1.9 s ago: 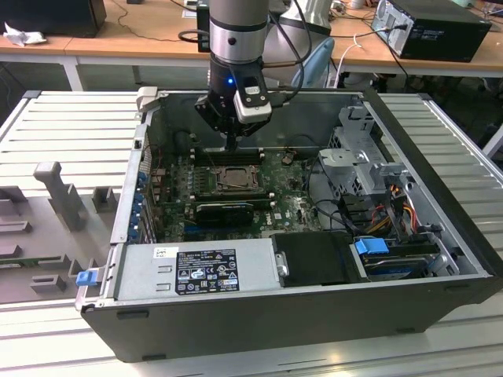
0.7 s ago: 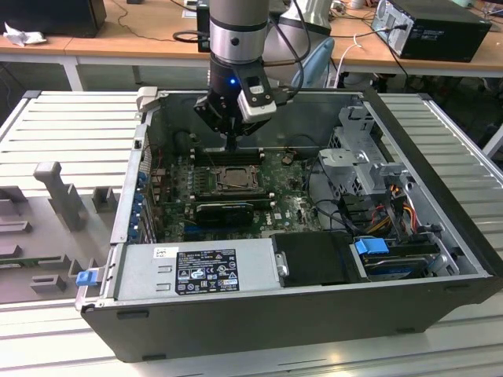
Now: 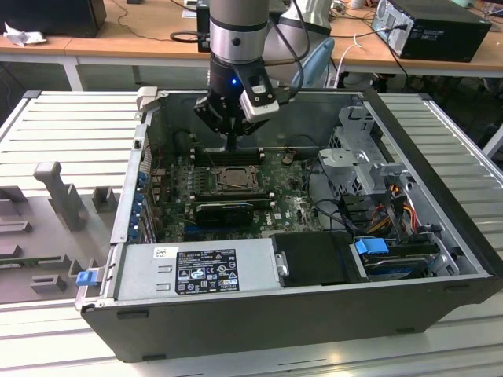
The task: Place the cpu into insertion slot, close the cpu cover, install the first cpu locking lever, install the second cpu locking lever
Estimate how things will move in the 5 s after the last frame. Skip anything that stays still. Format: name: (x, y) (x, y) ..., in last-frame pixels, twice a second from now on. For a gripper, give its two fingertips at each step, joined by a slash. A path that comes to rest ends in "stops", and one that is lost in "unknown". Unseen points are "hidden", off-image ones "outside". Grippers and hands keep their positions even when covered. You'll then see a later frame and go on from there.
gripper: (232, 151)/(231, 151) (235, 151)/(235, 151) (235, 151)/(235, 151) (235, 151)/(234, 151) (228, 152)/(228, 152) (213, 153)/(213, 153) (200, 155)/(200, 155) (198, 157)/(197, 157) (197, 155)/(197, 155) stops

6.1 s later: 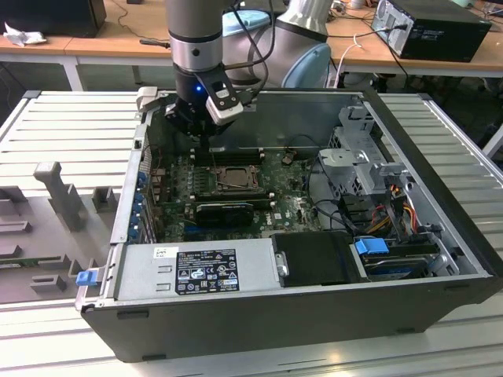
metal cpu locking lever: (213, 157) (214, 157) (214, 156) (215, 156) (218, 156) (225, 157) (233, 159) stops
gripper: (205, 151)/(205, 151) (207, 151)/(207, 151) (209, 151)/(208, 151) (211, 151)/(210, 151) (213, 151)/(212, 151) (215, 151)/(214, 151) (217, 151)/(217, 151) (220, 152)/(220, 152) (222, 150)/(221, 150) (225, 154)/(224, 154) (232, 158)/(232, 158)

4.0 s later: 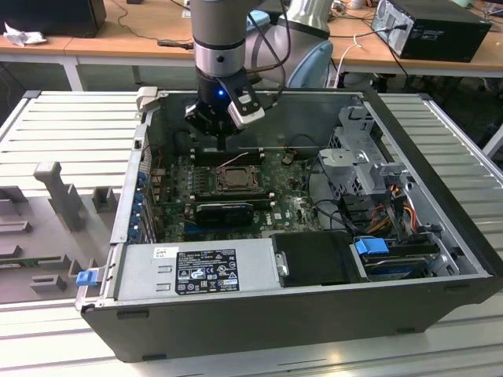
gripper: (222, 150)/(221, 150) (225, 154)/(224, 154) (232, 158)/(232, 158) (235, 158)/(234, 158) (238, 160)/(238, 160) (240, 160)/(240, 160) (243, 162)/(242, 162) stops

